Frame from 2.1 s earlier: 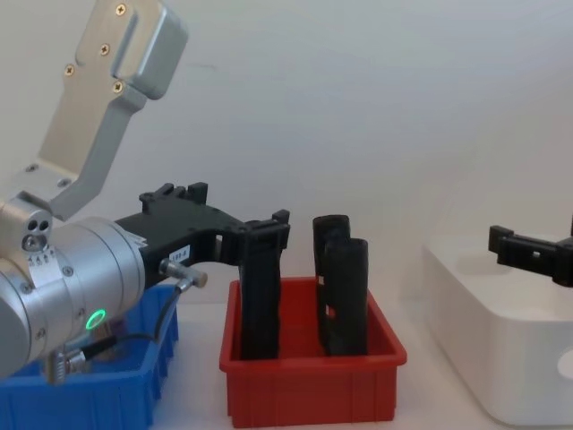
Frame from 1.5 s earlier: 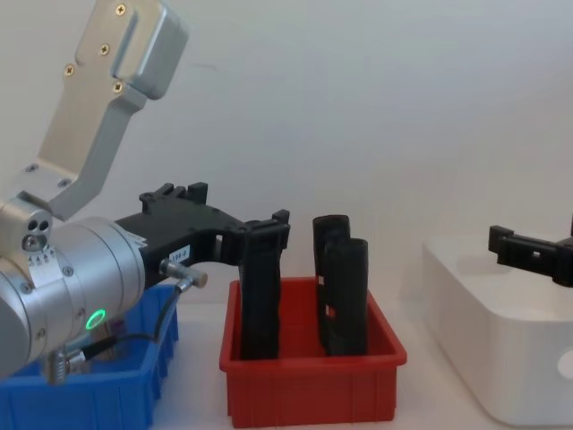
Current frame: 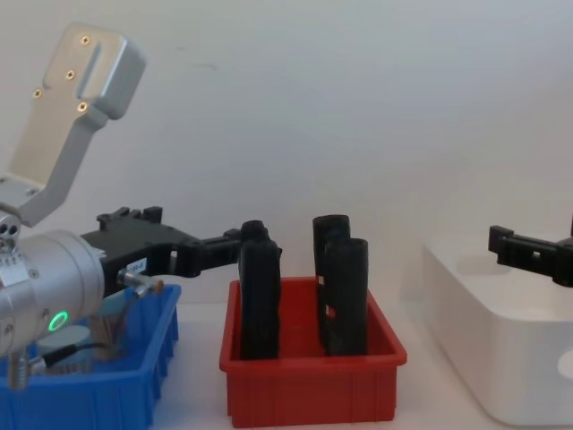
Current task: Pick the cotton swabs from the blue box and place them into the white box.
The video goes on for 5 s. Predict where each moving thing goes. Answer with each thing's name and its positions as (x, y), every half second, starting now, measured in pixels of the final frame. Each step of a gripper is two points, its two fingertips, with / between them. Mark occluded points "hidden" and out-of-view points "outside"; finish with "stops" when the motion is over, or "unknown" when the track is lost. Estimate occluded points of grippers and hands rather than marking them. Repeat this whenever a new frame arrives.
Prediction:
cotton swab jar with light blue lid: (66, 364) (66, 364) (66, 364) (66, 364) (66, 364) (66, 364) (67, 364) (70, 362) (84, 345) (108, 298) (150, 262)
left gripper: (154, 216)/(235, 243) (117, 242)/(195, 261) (80, 267)/(156, 279) (51, 287)/(126, 296) (30, 305)/(103, 316) (29, 320)/(99, 331) (35, 327)/(100, 336) (45, 333)/(100, 340) (60, 314)/(108, 321) (88, 259)/(134, 267) (134, 222)/(176, 229)

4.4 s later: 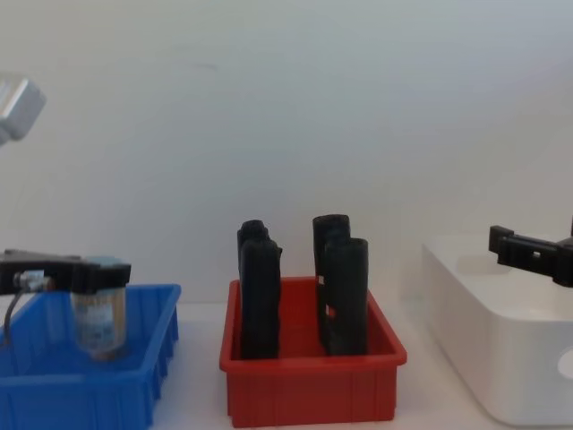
cotton swab jar with light blue lid: (99, 305) (142, 269) (194, 250) (232, 247) (244, 246) (249, 245) (252, 245) (252, 245) (252, 245) (252, 245) (252, 239)
left gripper: (79, 267)/(125, 274) (125, 229)/(168, 236) (182, 207)/(221, 213) (225, 198)/(260, 205) (239, 196)/(273, 203) (244, 195)/(277, 202) (248, 194)/(280, 202) stops
right gripper: (496, 239)/(571, 226) (496, 239)/(571, 226) (496, 239)/(571, 226) (496, 239)/(571, 226) (461, 248)/(538, 231) (403, 264)/(480, 240) (340, 279)/(415, 249) (274, 289)/(335, 251) (236, 288)/(305, 249) (223, 275)/(288, 247) (222, 259)/(277, 243)

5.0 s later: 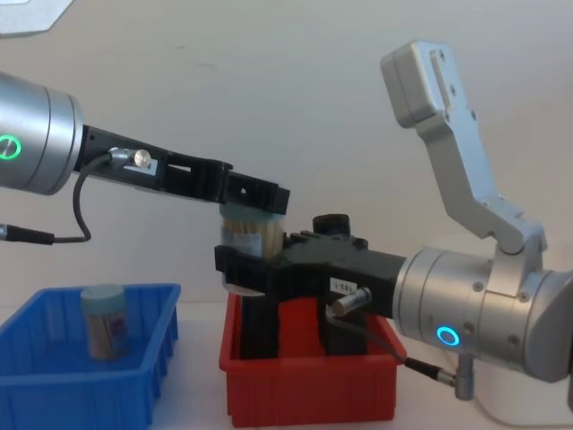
cotton swab jar with light blue lid: (252, 239) (252, 235) (330, 218) (409, 202) (506, 191) hidden hidden hidden hidden hidden hidden
right gripper: (222, 259)/(277, 243) (221, 254)/(276, 239) (299, 237)/(353, 225) (377, 220)/(431, 211) (473, 207)/(527, 201) outside outside outside outside outside outside

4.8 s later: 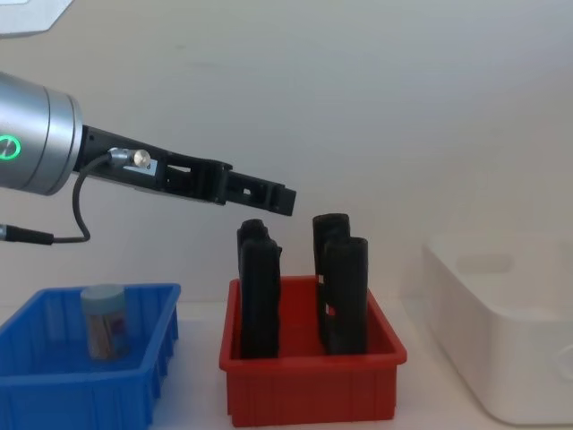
left gripper: (240, 191)/(289, 202) (240, 191)/(289, 202) (240, 191)/(289, 202) (240, 191)/(289, 202) (240, 191)/(289, 202) (236, 194)/(288, 207) (224, 198)/(286, 217) (210, 196)/(283, 223) (201, 194)/(283, 225) stops
right gripper: outside (568, 252)/(571, 245) (561, 254)/(571, 242) outside outside outside (558, 213)/(571, 203) (521, 230)/(571, 218) (500, 238)/(571, 225) (496, 239)/(571, 226) (470, 243)/(543, 229)

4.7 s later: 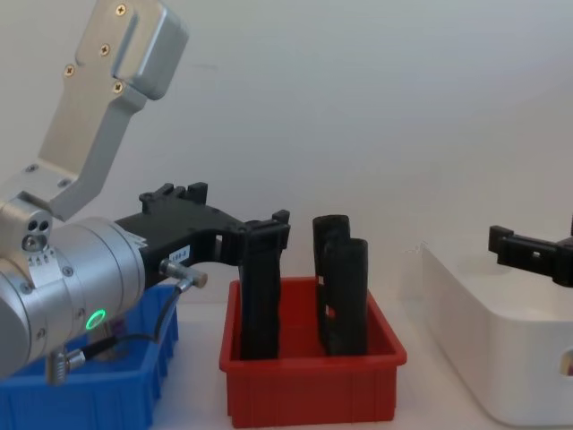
black roll of bags: (346, 304) (346, 304) (346, 304) (345, 304) (342, 303) (337, 303) (336, 295) (363, 264) (408, 219) (451, 194) (486, 245)
right gripper: (496, 239)/(571, 226) (452, 246)/(524, 231) (408, 253)/(475, 235) (365, 261)/(426, 242) (322, 275)/(379, 255) (303, 281)/(350, 264) (306, 269)/(345, 256) (336, 231)/(375, 221) (381, 182)/(424, 174) (420, 144)/(466, 139) (432, 154)/(486, 146)

